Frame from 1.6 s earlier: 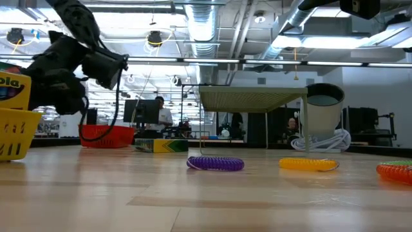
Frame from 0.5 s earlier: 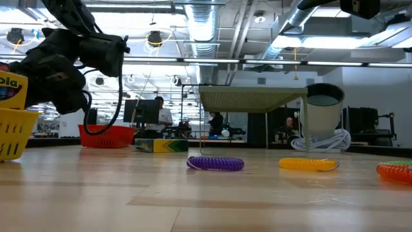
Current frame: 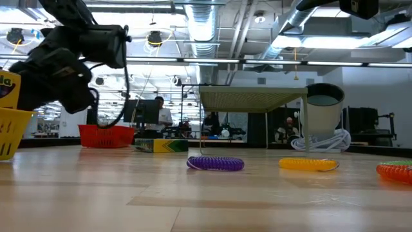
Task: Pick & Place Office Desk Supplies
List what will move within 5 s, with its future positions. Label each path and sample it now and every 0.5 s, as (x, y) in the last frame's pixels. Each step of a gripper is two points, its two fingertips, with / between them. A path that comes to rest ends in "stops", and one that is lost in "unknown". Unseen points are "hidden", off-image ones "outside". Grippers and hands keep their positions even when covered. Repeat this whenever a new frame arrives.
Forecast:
yellow plastic basket: (12, 132) (8, 127) (5, 124) stops
yellow Crayola box: (8, 102) (4, 99) (1, 97) stops
robot's left gripper: outside outside (41, 122)/(41, 122) (155, 76)/(156, 74) (141, 106)/(151, 97) (133, 141)/(147, 133) (133, 150)/(145, 143) (134, 150)/(143, 145) (136, 152)/(136, 152) (142, 147)/(143, 146) (134, 141)/(137, 139)
robot's right gripper: outside/(300, 8) outside/(300, 8) outside/(301, 8) outside/(309, 11) outside/(316, 5) outside/(306, 7) outside/(306, 7) outside/(306, 7) outside/(307, 7) outside/(309, 7) outside/(311, 8)

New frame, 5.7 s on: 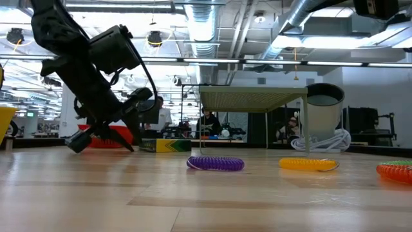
yellow and green crayon box: (165, 146) (167, 146) (167, 146) (159, 128) (115, 89) (71, 54) (29, 35) hidden hidden hidden hidden
robot's left gripper: (132, 153)/(139, 146) (135, 157)/(141, 151) (136, 157)/(137, 157) (149, 115)/(149, 115) (117, 52)/(117, 52) (52, 20)/(52, 20) (30, 4)/(30, 4) outside outside outside outside
robot's right gripper: outside/(309, 11) outside/(308, 14) outside/(305, 15) outside/(302, 17) (292, 3)/(301, 20) (293, 4)/(301, 21) (296, 4)/(304, 21) (300, 0)/(308, 18) outside/(310, 15) stops

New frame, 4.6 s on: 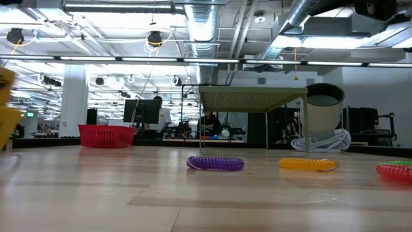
purple coil keychain: (216, 164) (216, 164) (216, 164) (216, 164) (216, 164) (216, 164) (216, 164) (216, 164) (216, 164) (216, 164) (226, 152)
robot's left gripper: outside outside outside outside outside outside outside (199, 11)/outside (212, 85)/(207, 75) (224, 151)/(221, 153) (228, 171)/(227, 174)
robot's right gripper: outside/(312, 14) outside/(312, 14) outside/(312, 14) outside/(311, 14) outside/(313, 12) outside/(313, 14) outside/(320, 16) (373, 11)/(381, 36) outside/(394, 24) outside/(374, 17) outside/(373, 16)

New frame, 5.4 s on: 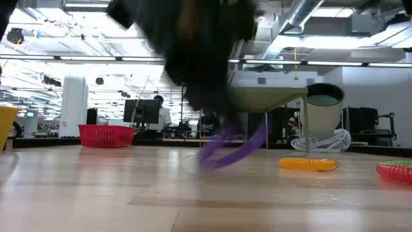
robot's left gripper: (244, 140)/(244, 140) outside outside outside outside outside outside outside (157, 12)/outside outside outside
robot's right gripper: outside/(364, 9) outside outside outside outside outside outside outside outside outside outside

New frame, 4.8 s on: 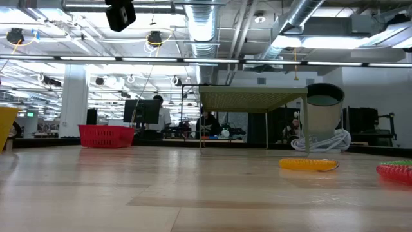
orange coil keychain: (308, 164) (308, 164) (311, 160) (313, 156) (315, 151) (397, 11) hidden hidden hidden hidden hidden
robot's right gripper: outside (403, 16)/(407, 45) (306, 131)/(323, 136) (314, 171)/(330, 169) (324, 152)/(325, 152) outside outside outside (393, 77)/(399, 84) (339, 94)/(357, 98) (383, 147)/outside

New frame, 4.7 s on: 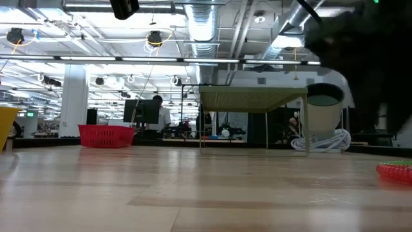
green coil keychain: (397, 167) (397, 167) (398, 168) hidden (341, 68) hidden hidden hidden hidden hidden hidden
red coil keychain: (396, 173) (396, 173) (397, 173) (398, 174) (384, 173) stops
robot's right gripper: (358, 121)/(383, 126) (385, 155)/outside (365, 175)/(399, 181) (379, 179)/(394, 181) (318, 121)/(319, 121) outside outside outside outside outside (380, 70)/outside

